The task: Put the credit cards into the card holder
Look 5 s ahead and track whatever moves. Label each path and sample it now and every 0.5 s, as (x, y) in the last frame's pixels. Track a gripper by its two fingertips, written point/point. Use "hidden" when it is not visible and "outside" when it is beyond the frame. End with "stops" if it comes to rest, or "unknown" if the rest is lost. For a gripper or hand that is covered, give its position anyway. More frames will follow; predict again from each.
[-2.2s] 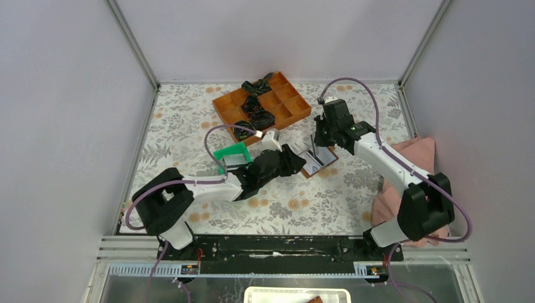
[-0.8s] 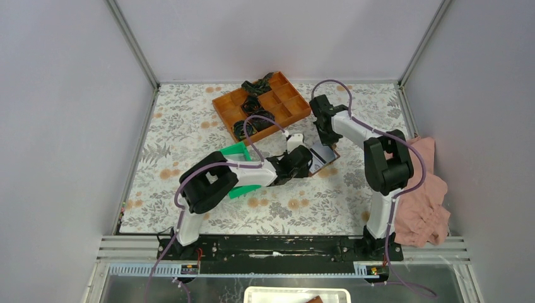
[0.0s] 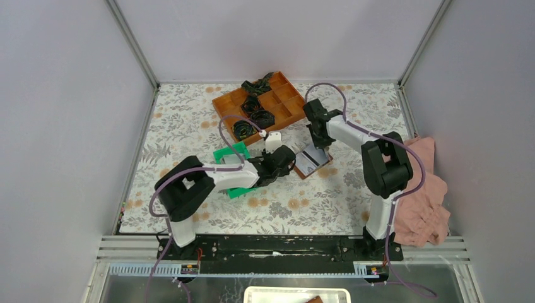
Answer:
brown card holder with clear sleeves: (312, 160) (301, 167) (300, 168) (300, 167) (296, 169) (294, 169) (290, 168) stops
robot's left gripper: (278, 165)/(285, 164) (275, 172)/(278, 171) (279, 183)/(279, 183) (278, 176)/(279, 176) (267, 171)/(267, 170) (265, 170)/(266, 170) (261, 166)/(262, 165) (261, 155)/(262, 155) (267, 158)/(268, 158) (271, 167)/(272, 167) (269, 170)/(270, 170)
robot's right gripper: (324, 147)/(324, 147) (311, 153)/(311, 153) (311, 153)/(311, 153) (313, 157)/(313, 157) (310, 160)/(310, 160) (308, 163)/(308, 163) (304, 165)/(304, 165) (305, 166)/(305, 166) (304, 161)/(304, 161) stops

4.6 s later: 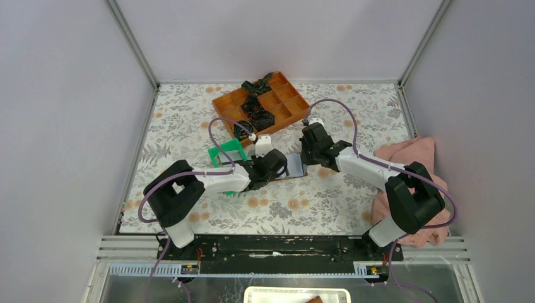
robot's right gripper: (304, 158)/(304, 158) (303, 157)/(303, 157) (303, 158)/(303, 158) (305, 156)/(305, 156) (301, 156)/(301, 156) (295, 155)/(295, 155) (292, 155)/(292, 155) (287, 161)/(287, 161) (288, 162)/(288, 162) (289, 161)/(289, 161) (292, 158)/(292, 158)

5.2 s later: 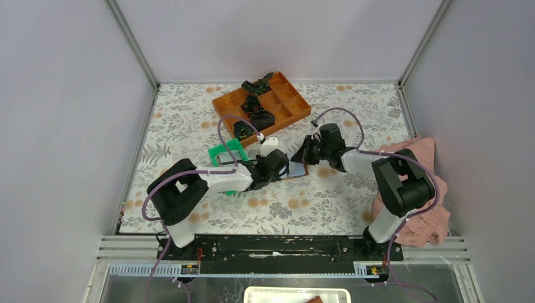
robot's left gripper: (273, 171)/(274, 171) (273, 171)/(274, 171) (271, 170)/(272, 170) (268, 170)/(269, 170) (268, 170)/(269, 170) (268, 170)/(269, 170) (268, 170)/(269, 170) (268, 169)/(268, 169) (267, 171)/(268, 171) (263, 172)/(264, 172) (259, 174)/(262, 173)
robot's right gripper: (292, 158)/(292, 158) (290, 161)/(290, 161) (290, 160)/(290, 160) (290, 160)/(290, 160) (289, 161)/(289, 161) (288, 161)/(288, 161) (287, 161)/(287, 161) (286, 160)/(286, 160) (286, 161)/(286, 161) (283, 163)/(283, 163) (283, 164)/(283, 164)

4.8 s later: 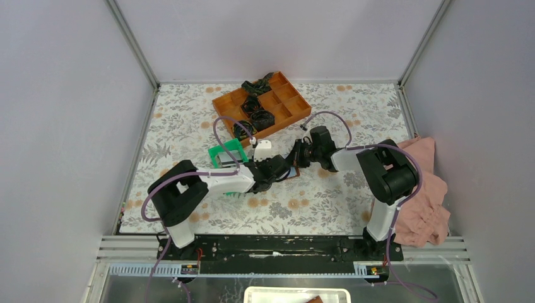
robot's right gripper: (283, 164)/(283, 164) (283, 164)/(283, 164) (283, 163)/(283, 163) (281, 163)/(281, 163) (280, 165)/(280, 165) (273, 166)/(276, 166) (273, 167)/(277, 167) (270, 167)/(275, 167) (266, 167)/(272, 167) (263, 169)/(270, 169) (264, 172)/(271, 171)

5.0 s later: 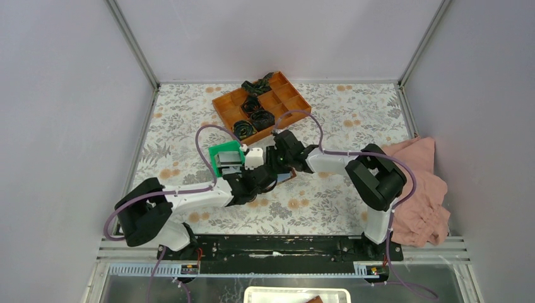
brown card holder with clear sleeves: (278, 172) (289, 169) (294, 171) stops
robot's left gripper: (256, 181)/(262, 181) (255, 187)/(260, 187) (267, 178)/(271, 178) (269, 177)/(273, 177) (269, 176)/(273, 176) (269, 176)/(273, 176) (269, 176)/(273, 176) (269, 176)/(273, 177) (269, 177)/(273, 177) (264, 177)/(270, 178) (276, 176)/(282, 177)
robot's right gripper: (265, 172)/(272, 171) (280, 165)/(287, 166) (283, 168)/(291, 168) (288, 166)/(295, 166) (296, 165)/(296, 165) (298, 168)/(298, 168) (293, 170)/(293, 170) (295, 170)/(295, 170) (299, 169)/(299, 169) (303, 173)/(303, 173) (303, 172)/(303, 172)

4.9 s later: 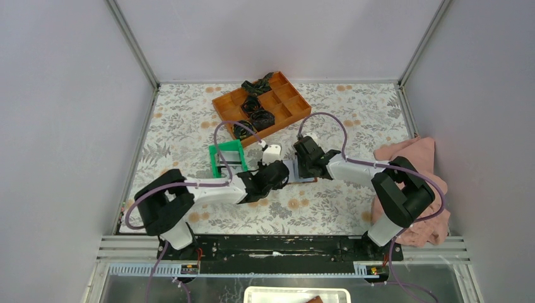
robot's left gripper: (275, 175)/(280, 176) (281, 178)/(286, 179) (280, 177)/(285, 178) (274, 175)/(282, 176) (264, 178)/(274, 178) (264, 177)/(274, 178) (263, 178)/(274, 178) (265, 176)/(275, 176) (268, 174)/(278, 174) (261, 175)/(271, 175) (262, 173)/(270, 171)
robot's right gripper: (303, 172)/(303, 172) (310, 171)/(310, 171) (313, 170)/(313, 170) (313, 168)/(320, 168) (315, 178)/(325, 178) (315, 173)/(324, 176) (310, 170)/(319, 174) (306, 168)/(314, 172) (307, 170)/(311, 173) (310, 175)/(310, 175) (314, 176)/(314, 176)

